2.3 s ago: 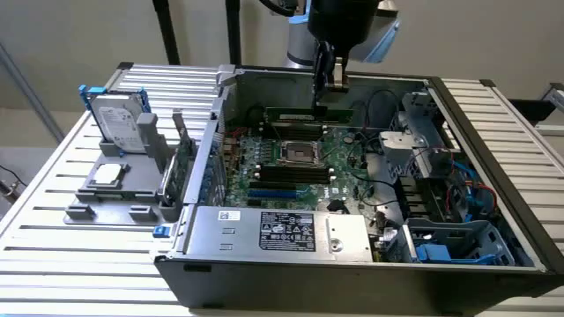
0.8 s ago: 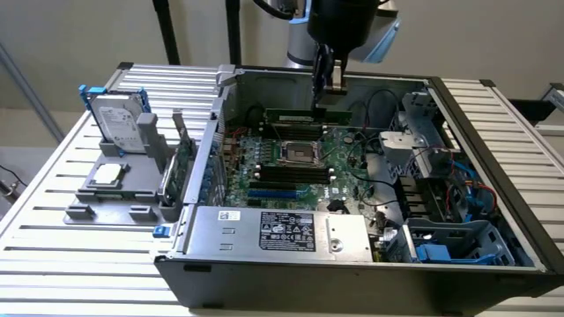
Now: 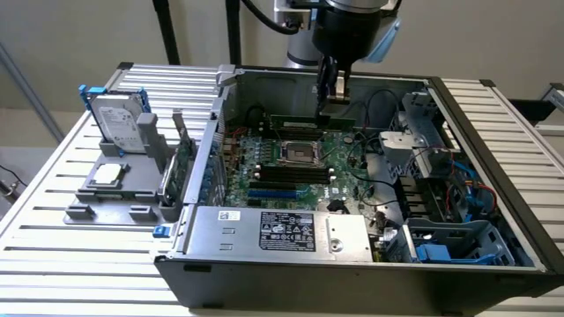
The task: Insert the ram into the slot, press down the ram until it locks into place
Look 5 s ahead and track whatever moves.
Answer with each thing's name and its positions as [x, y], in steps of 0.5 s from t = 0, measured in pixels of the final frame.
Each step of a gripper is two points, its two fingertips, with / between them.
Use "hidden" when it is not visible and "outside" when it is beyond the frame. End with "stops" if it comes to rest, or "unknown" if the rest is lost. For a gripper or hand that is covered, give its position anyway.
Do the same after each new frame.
green RAM stick: [313, 123] [313, 128] [312, 133] [309, 136] [306, 140] [303, 144] [301, 148] [300, 152] [299, 156] [299, 159] [298, 163]
gripper: [322, 113]/[323, 114] [323, 118]/[323, 119] [321, 122]/[321, 123] [316, 125]/[316, 126] [312, 129]/[312, 130] [311, 133]/[311, 134] [310, 137]/[310, 138] [309, 140]/[309, 141] [308, 144]/[308, 145] [307, 148]/[307, 148] [306, 151]/[306, 152]

